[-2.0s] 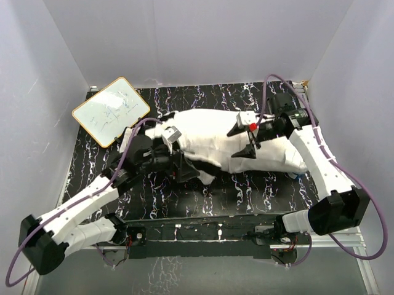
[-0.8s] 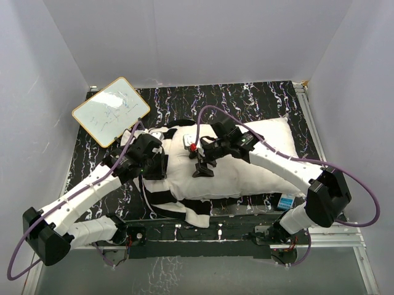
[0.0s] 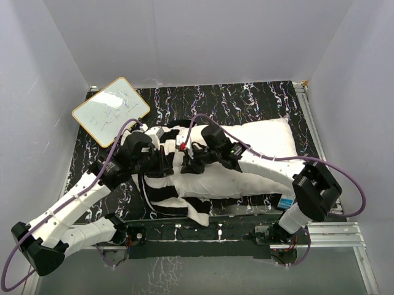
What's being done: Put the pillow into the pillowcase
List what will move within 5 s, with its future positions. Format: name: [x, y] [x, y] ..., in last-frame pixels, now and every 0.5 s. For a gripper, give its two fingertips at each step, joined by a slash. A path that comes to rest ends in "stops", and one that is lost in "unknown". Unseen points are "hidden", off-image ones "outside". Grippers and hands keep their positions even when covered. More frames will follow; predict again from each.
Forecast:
white pillow: [225, 160] [225, 158] [225, 158] [225, 157] [225, 157] [224, 158] [225, 159] [222, 162] [213, 145] [212, 144] [212, 141]
black and white striped pillowcase: [167, 174] [166, 164] [166, 165] [166, 165] [166, 165] [166, 156] [163, 156] [161, 163] [170, 160] [169, 163] [166, 163]
robot's left gripper: [173, 172]/[174, 172] [195, 163]/[196, 163] [180, 166]/[191, 167] [176, 134]/[191, 135] [187, 136]/[189, 136] [198, 146]/[199, 146] [192, 158]/[193, 158] [193, 150]/[194, 150] [212, 121]/[213, 122] [181, 127]/[192, 126] [191, 164]/[205, 165]
robot's right gripper: [181, 171]/[181, 168] [179, 156]/[180, 153] [199, 158]/[197, 141] [204, 162]/[204, 145] [201, 155]/[201, 152] [197, 157]/[197, 153] [213, 147]/[215, 127] [200, 143]/[200, 140] [196, 117]/[198, 115] [216, 122]/[223, 102] [227, 161]/[221, 138]

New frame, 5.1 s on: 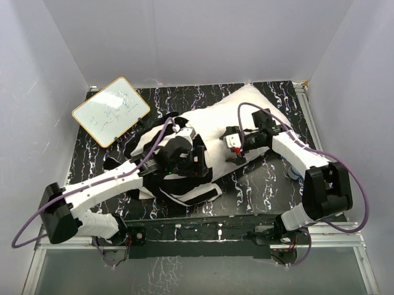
white pillow: [212, 140] [218, 143] [218, 145] [219, 146] [219, 145] [212, 136] [201, 135] [200, 140] [201, 145] [204, 151] [206, 150]
black and white striped pillowcase: [165, 163] [150, 141] [150, 140] [150, 140] [150, 138] [149, 144] [150, 160] stops
robot's left gripper: [190, 167]/[207, 168] [165, 137]/[179, 136] [166, 143]/[174, 143] [168, 151]/[177, 151] [171, 150]/[173, 150] [193, 141]/[194, 142] [184, 164]/[195, 165] [160, 125]/[180, 125] [152, 127]/[168, 121] [168, 125]/[169, 124] [175, 117]/[176, 117]
robot's right gripper: [226, 160]/[220, 138] [198, 150]/[198, 147] [198, 152]/[198, 148] [197, 153]/[198, 149] [197, 151]/[198, 149] [187, 127]/[188, 126] [190, 158]/[190, 147] [201, 134]/[201, 112] [196, 136]/[196, 133] [199, 146]/[199, 144] [202, 138]/[201, 116]

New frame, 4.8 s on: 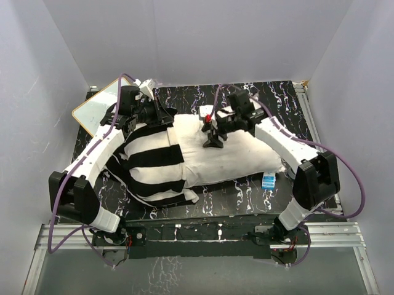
white pillow: [205, 151] [208, 148] [222, 125] [230, 135] [233, 147] [231, 143] [228, 133] [229, 127] [228, 128] [228, 128] [227, 125]
black and white striped pillowcase: [151, 161] [155, 157] [177, 93] [183, 102] [183, 119] [183, 122] [185, 129] [184, 131] [182, 130] [182, 130] [183, 127]
robot's left gripper: [173, 120]/[174, 119] [180, 111]/[181, 111] [214, 85]/[215, 85] [204, 140]/[205, 140] [204, 141]/[204, 142] [212, 120]/[212, 121] [231, 121]/[232, 122] [210, 134]/[221, 140] [206, 91]/[224, 101] [205, 106]/[219, 116] [227, 100]/[229, 101]
robot's right gripper: [202, 146]/[201, 131] [196, 138]/[197, 133] [203, 98]/[203, 96] [201, 143]/[202, 140] [221, 139]/[222, 120] [226, 130]/[226, 127] [223, 107]/[224, 105] [224, 131]/[225, 129] [223, 136]/[224, 133] stops

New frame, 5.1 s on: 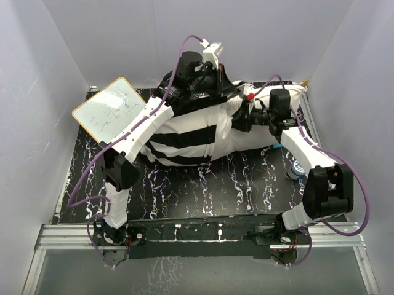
white pillow: [227, 124] [224, 124] [222, 133] [220, 141] [220, 141] [217, 139] [211, 139] [210, 149] [209, 148] [209, 148] [205, 138]
black and white striped pillowcase: [183, 125] [182, 122] [179, 140] [177, 154] [177, 154] [178, 147] [175, 141] [168, 159] [167, 158] [167, 157] [167, 145]
robot's left gripper: [237, 89]/[238, 89] [223, 130]/[223, 130] [204, 162]/[211, 164] [189, 129]/[207, 128] [195, 131]/[207, 130] [221, 114]/[222, 114] [220, 114]/[221, 114] [205, 138]/[206, 138] [185, 101]/[200, 102] [187, 118]/[200, 117] [201, 107]/[202, 107]
robot's right gripper: [223, 123]/[224, 121] [217, 142]/[218, 138] [233, 173]/[230, 154] [231, 135]/[236, 116] [225, 135]/[232, 119] [218, 136]/[219, 133] [208, 135]/[209, 132] [222, 139]/[224, 119] [214, 127]/[217, 109] [213, 130]/[216, 114] [212, 122]/[212, 121]

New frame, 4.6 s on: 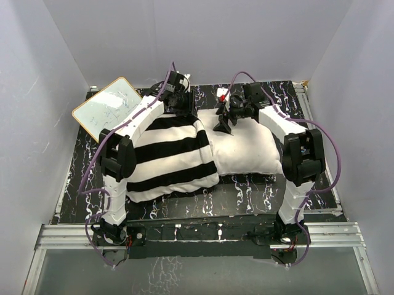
white pillow: [209, 148] [204, 135] [201, 128] [199, 128] [196, 134] [192, 139] [189, 144] [189, 147] [191, 149] [198, 146] [229, 123]
black and white striped pillowcase: [167, 157] [166, 141] [166, 139] [164, 145] [161, 148] [157, 150] [155, 160] [156, 166] [156, 166] [163, 164] [196, 154]
robot's left gripper: [192, 117]/[197, 116] [206, 99]/[207, 99] [219, 112]/[220, 112] [216, 143]/[216, 143] [212, 153]/[213, 153] [220, 163]/[220, 164] [197, 165]/[203, 174] [167, 157]/[180, 157] [165, 161]/[171, 161] [184, 145]/[186, 146] [225, 124]/[226, 125]
robot's right gripper: [213, 130]/[216, 114] [211, 119]/[211, 117] [208, 114]/[208, 112] [216, 154]/[215, 143] [220, 141]/[217, 116] [198, 146]/[198, 144] [203, 159]/[203, 156] [209, 171]/[206, 158] [199, 156]/[196, 136] [191, 136]/[192, 134] [219, 121]/[220, 119]

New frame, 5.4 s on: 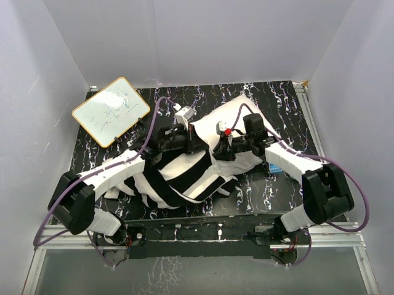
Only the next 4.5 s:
white pillow: [212, 148] [226, 131] [223, 147] [223, 151] [223, 151] [222, 144] [221, 137] [223, 143] stops
black and white striped pillowcase: [174, 172] [185, 145] [176, 157] [173, 159] [174, 157] [173, 145] [173, 128] stops
robot's left gripper: [207, 145]/[208, 145] [225, 104]/[226, 104] [209, 144]/[210, 144] [176, 133]/[193, 139] [179, 118]/[197, 117] [192, 114]/[193, 114] [196, 113]/[197, 113] [183, 125]/[195, 128] [195, 115]/[207, 118] [191, 115]/[193, 116]
robot's right gripper: [208, 159]/[208, 157] [223, 124]/[224, 122] [210, 162]/[209, 159] [218, 147]/[217, 126] [211, 135]/[215, 119] [209, 134]/[209, 132] [207, 127]/[207, 125] [206, 142]/[207, 140] stops

